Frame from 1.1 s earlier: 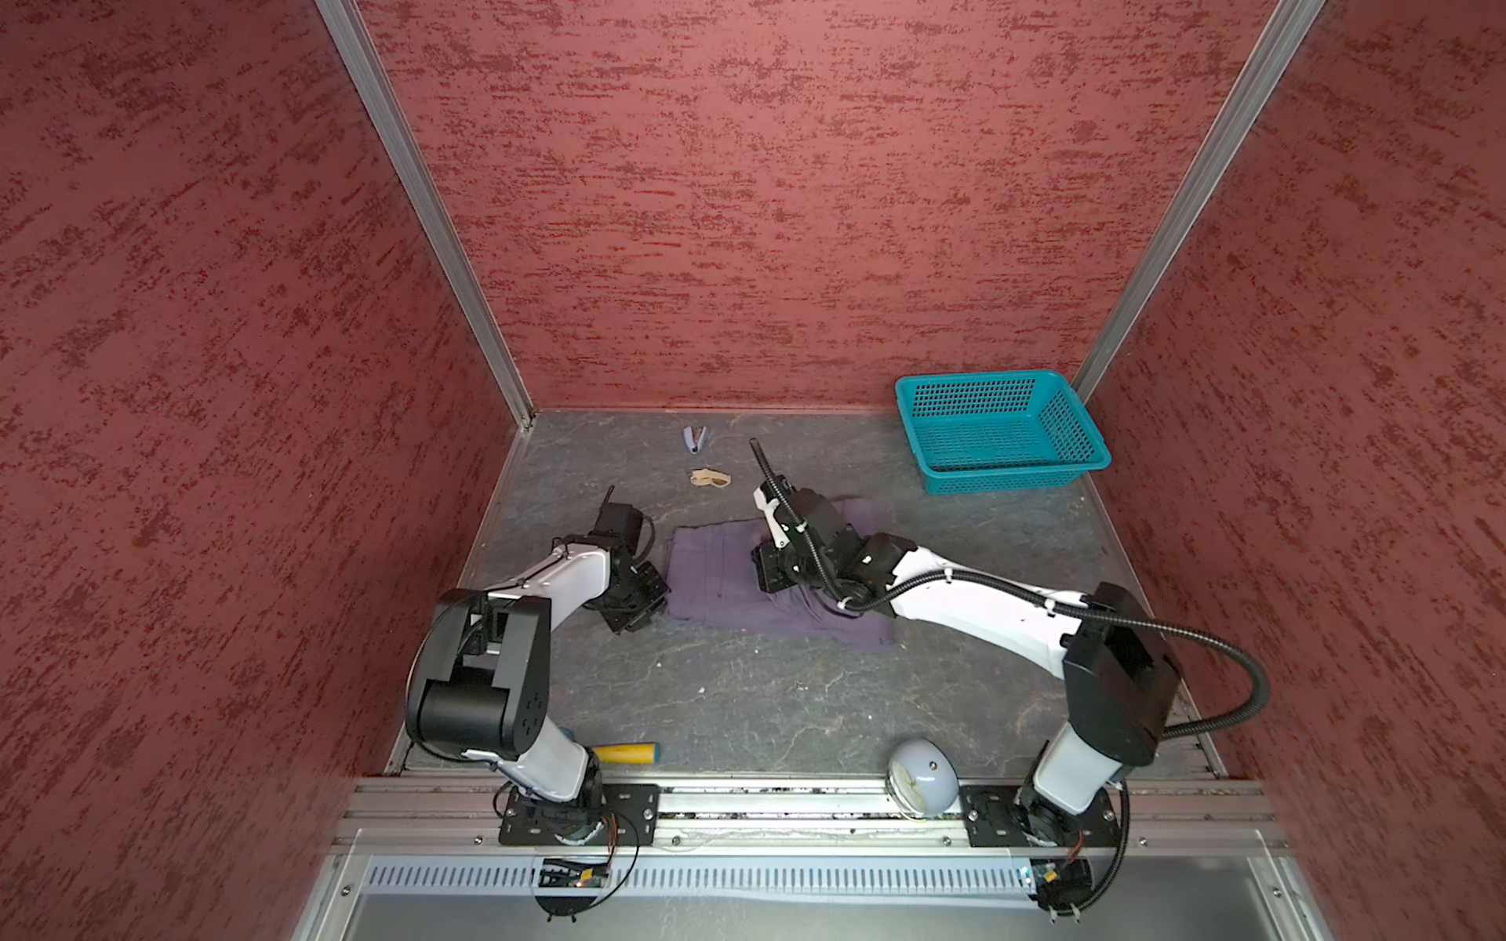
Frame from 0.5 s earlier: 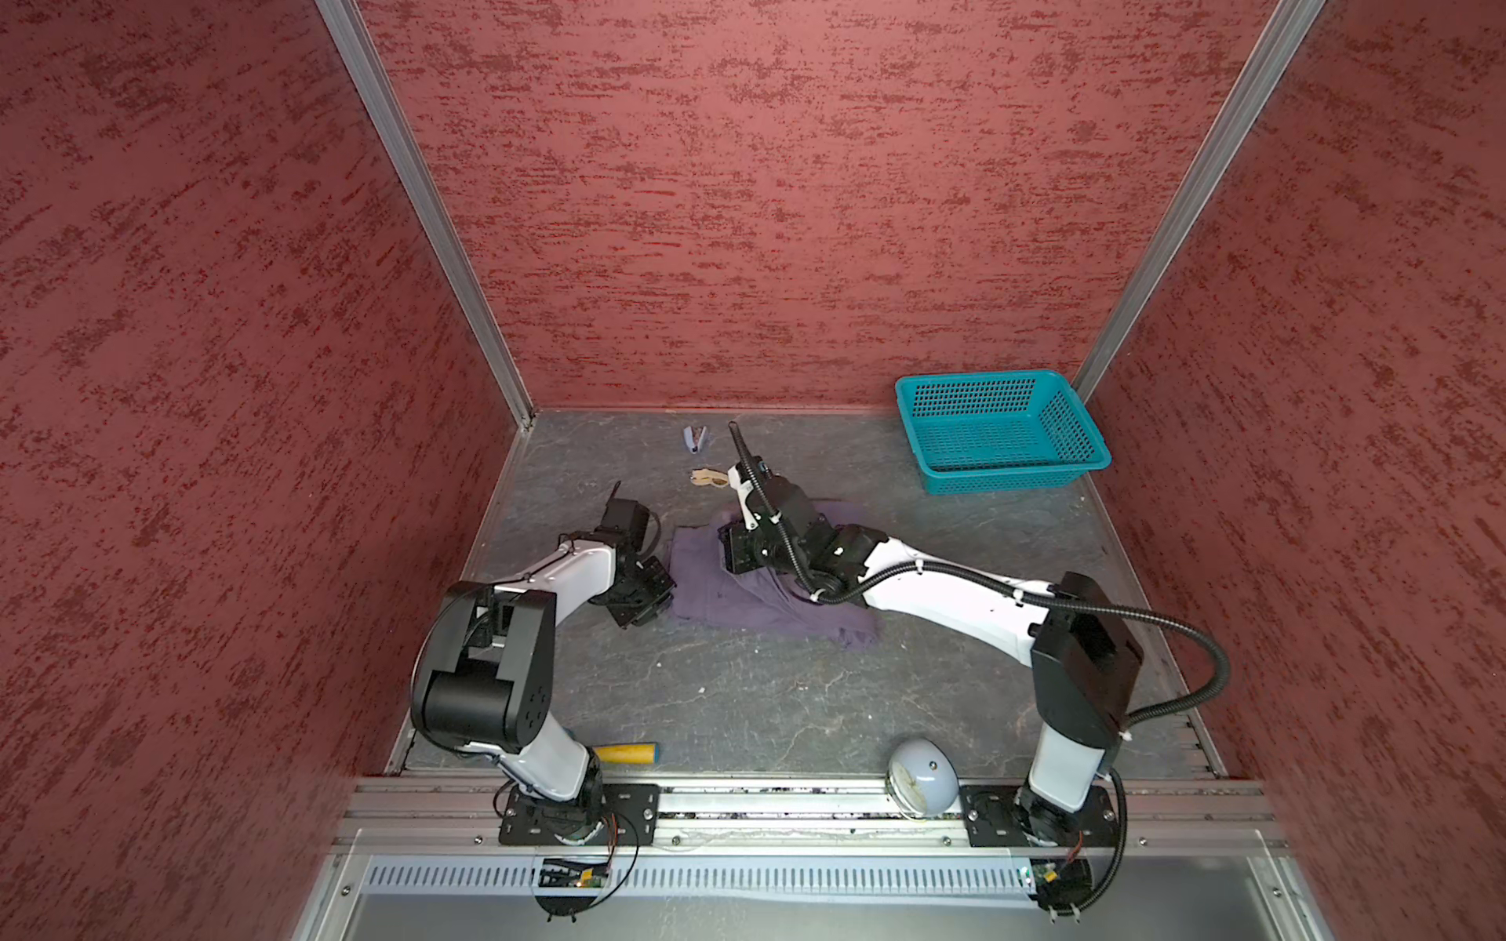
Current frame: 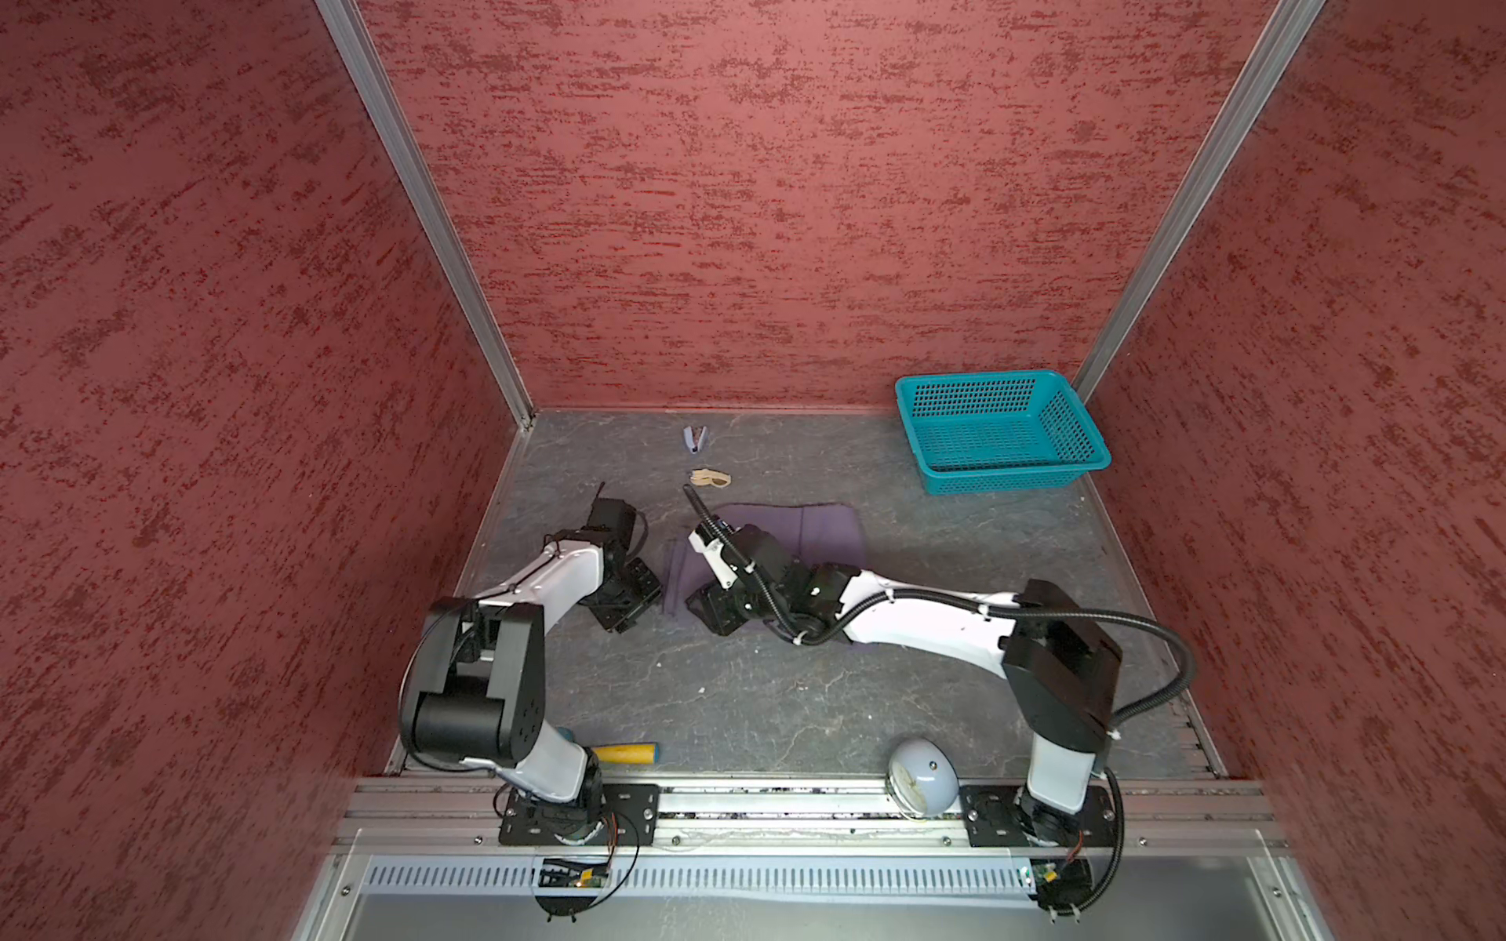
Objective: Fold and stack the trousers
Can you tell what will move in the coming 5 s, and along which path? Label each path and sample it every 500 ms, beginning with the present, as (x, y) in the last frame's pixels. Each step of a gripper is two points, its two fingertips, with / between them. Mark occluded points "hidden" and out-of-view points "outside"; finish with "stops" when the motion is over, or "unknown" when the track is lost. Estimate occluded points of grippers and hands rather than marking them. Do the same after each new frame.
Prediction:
purple folded trousers: (769, 572) (769, 572) (768, 566) (767, 560) (769, 572) (767, 573) (727, 579) (673, 587) (661, 585) (633, 577) (609, 567)
robot's left gripper: (638, 621)/(657, 604) (660, 573)/(691, 550) (694, 553)/(698, 551) (695, 513)/(709, 508) (637, 543)/(666, 526) (717, 571)/(727, 566) (636, 604)/(644, 597) (631, 579)/(650, 564) (682, 616)/(718, 595) (608, 606)/(639, 575) (584, 581)/(612, 550)
robot's right gripper: (690, 601)/(711, 587) (826, 560)/(826, 560) (854, 612)/(854, 612) (856, 609)/(856, 609) (858, 609)/(858, 609) (839, 596)/(839, 596) (788, 617)/(790, 617) (744, 581)/(746, 581) (865, 524)/(882, 526) (894, 525)/(912, 529) (896, 530)/(914, 535)

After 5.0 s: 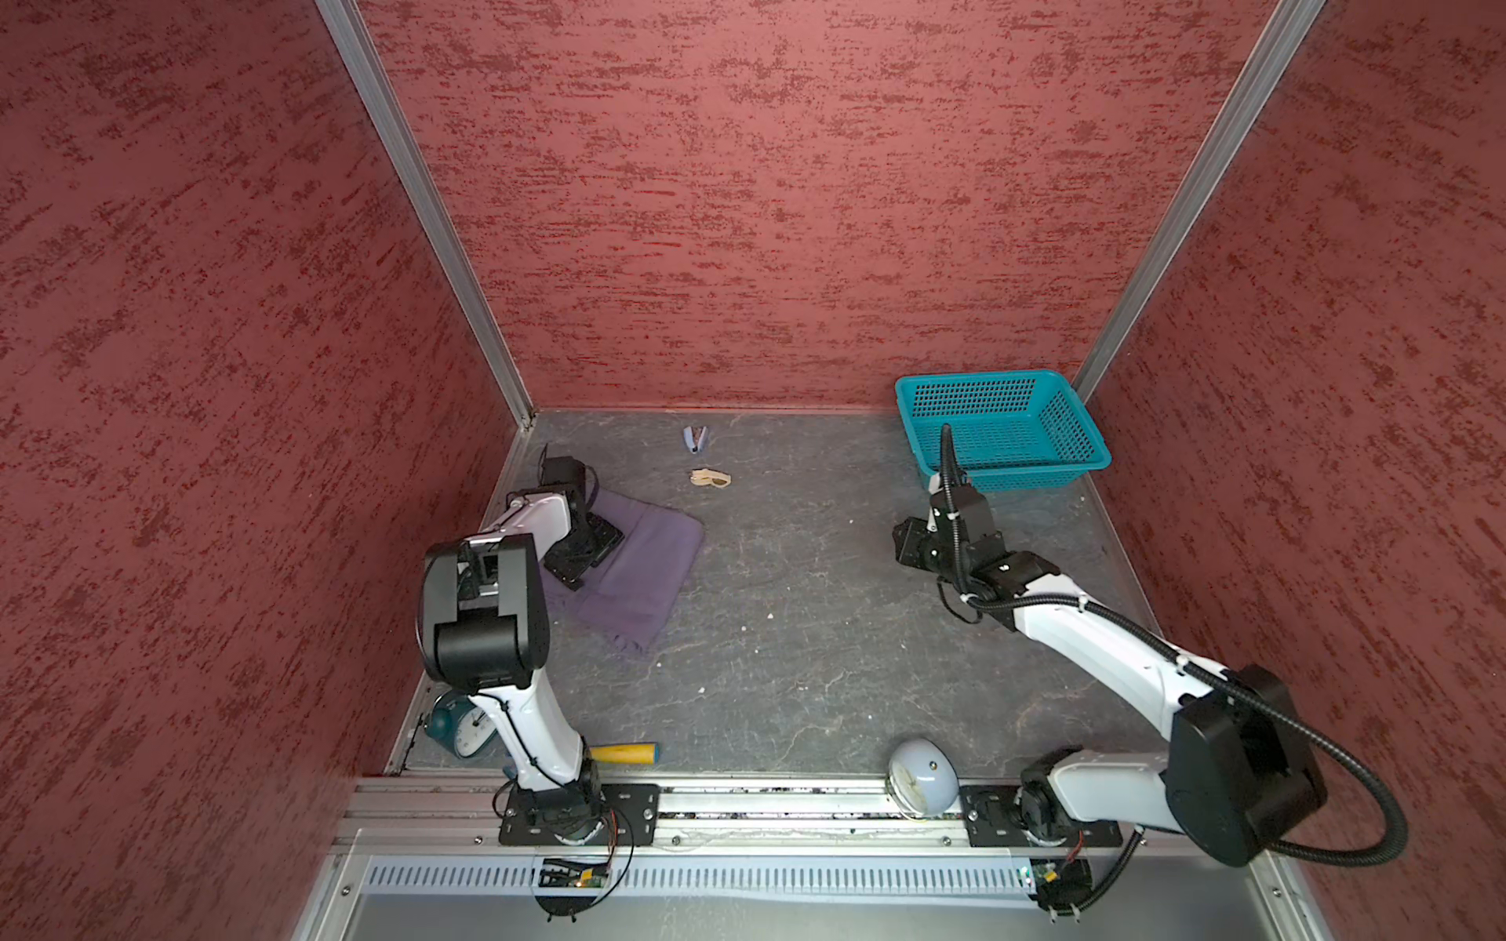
purple folded trousers: (609, 567) (605, 550) (593, 543) (586, 521) (574, 485) (596, 476) (617, 473) stops
robot's left gripper: (584, 581)/(612, 550) (594, 558)/(621, 529) (618, 596)/(648, 567) (609, 553)/(635, 525) (623, 511)/(648, 487) (656, 478)/(683, 458) (678, 481)/(708, 463) (614, 460)/(663, 429) (525, 551)/(579, 516) (549, 576)/(604, 550) (563, 531)/(619, 515)
robot's right gripper: (896, 530)/(914, 535) (896, 536)/(913, 541) (895, 537)/(912, 542) (897, 542)/(914, 547) (888, 536)/(905, 541) (890, 541)/(907, 546) (891, 539)/(907, 544) (914, 494)/(950, 501) (982, 491)/(1044, 508) (1000, 541)/(1060, 560) (1003, 514)/(1060, 534)

